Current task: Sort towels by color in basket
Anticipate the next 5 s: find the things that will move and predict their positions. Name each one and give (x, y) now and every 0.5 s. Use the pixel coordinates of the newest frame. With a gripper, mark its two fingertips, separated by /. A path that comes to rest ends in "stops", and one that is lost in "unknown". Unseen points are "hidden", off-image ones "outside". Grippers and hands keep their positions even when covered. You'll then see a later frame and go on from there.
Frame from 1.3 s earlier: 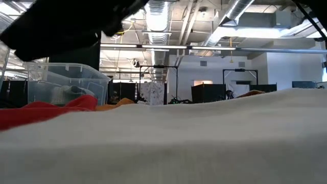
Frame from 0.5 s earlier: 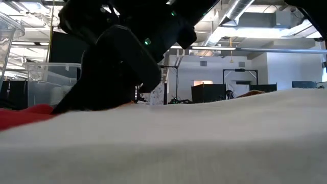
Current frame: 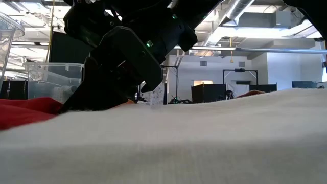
robot's left gripper: (91, 18)/(89, 17) (91, 18)/(89, 17) (90, 18)/(88, 17) (90, 19)/(88, 17) (90, 19)/(88, 17) (90, 19)/(88, 17) (91, 19)/(88, 18) (89, 20)/(87, 18) (83, 24)/(79, 21) (93, 37)/(89, 37) (116, 54)/(112, 56)
robot's right gripper: (57, 131)/(58, 130) (39, 106)/(40, 107) outside outside outside outside outside outside outside (109, 9)/(104, 24) (211, 57)/(191, 65)

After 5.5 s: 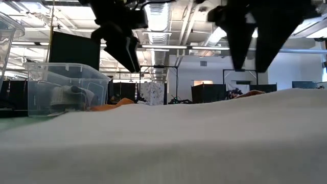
orange towel: (113, 106) (113, 106) (112, 106) (111, 107) (110, 108) (108, 107) (104, 96) (95, 60) (86, 26) hidden hidden
robot's left gripper: (138, 71)/(134, 72) (136, 79)/(135, 77) (127, 87)/(128, 86) (118, 110)/(116, 112) (119, 114)/(117, 116) (115, 116)/(115, 116) (113, 96)/(113, 96) (105, 51)/(105, 51) outside outside outside
robot's right gripper: (260, 74)/(238, 70) (280, 58)/(266, 57) (285, 71)/(270, 70) (275, 66)/(260, 66) (265, 68)/(252, 68) (265, 66)/(252, 66) (265, 66)/(252, 66) (265, 66)/(252, 66) (254, 70)/(243, 68) (247, 74)/(238, 71) (250, 81)/(243, 76)

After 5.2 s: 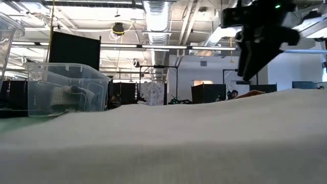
green towel: hidden hidden hidden hidden hidden hidden (118, 74) (103, 46) (89, 24) (82, 41) (75, 57)
robot's right gripper: (242, 82)/(237, 77) (200, 76)/(201, 73) (166, 85)/(170, 86) (161, 116)/(166, 116) (161, 123)/(162, 122) (146, 107)/(147, 107) (110, 47)/(110, 48) (102, 10)/(102, 11) outside (90, 20)/(91, 20) (88, 41)/(89, 42)

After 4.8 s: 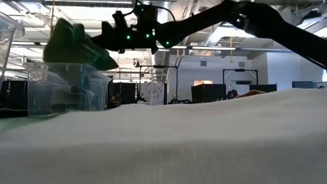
green towel: (77, 53) (73, 66) (72, 71) (72, 71) (72, 71) (72, 71) (74, 75) (78, 85) stops
robot's left gripper: outside outside outside outside (74, 0)/outside (69, 34)/(69, 36) (76, 59)/(76, 61) (81, 83)/(82, 85) (81, 92)/(82, 92) (80, 69)/(81, 69) (81, 46)/(81, 42)
robot's right gripper: (87, 37)/(88, 38) (87, 44)/(91, 46) (86, 45)/(92, 48) (102, 45)/(106, 48) (128, 49)/(130, 53) (152, 49)/(152, 55) (186, 38)/(183, 45) outside outside (255, 24)/(246, 27) (267, 77)/(260, 71)

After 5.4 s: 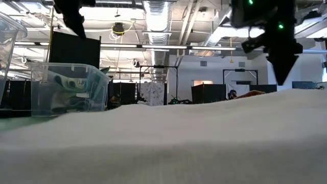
dark orange towel: hidden hidden hidden hidden hidden (205, 63) (138, 35) (72, 6) hidden hidden hidden
robot's left gripper: (85, 39)/(83, 32) (99, 37)/(93, 28) (102, 52)/(93, 44) (97, 47)/(82, 37) (71, 42)/(48, 28) (34, 14)/outside outside (25, 12)/outside (26, 20)/(9, 11) (28, 20)/(11, 11) (29, 19)/(13, 11)
robot's right gripper: (279, 86)/(277, 82) (289, 104)/(293, 102) (285, 115)/(292, 111) (290, 131)/(294, 126) (283, 121)/(284, 120) (218, 69)/(219, 69) (148, 10)/(148, 13) outside outside outside outside

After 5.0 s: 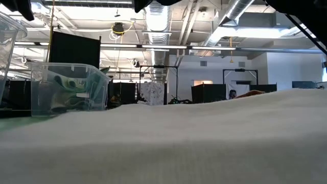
robot's left gripper: (29, 19)/(13, 11) (31, 19)/(15, 11) (30, 19)/(15, 11) (39, 15)/(23, 6) (51, 9)/(37, 1) outside outside outside outside stops
robot's right gripper: outside outside outside outside/(57, 11) (143, 38)/(134, 48) (228, 79)/(213, 75) (247, 81)/(236, 78) (246, 104)/(241, 103) (250, 133)/(242, 129) (243, 131)/(239, 129) (238, 130)/(237, 129)

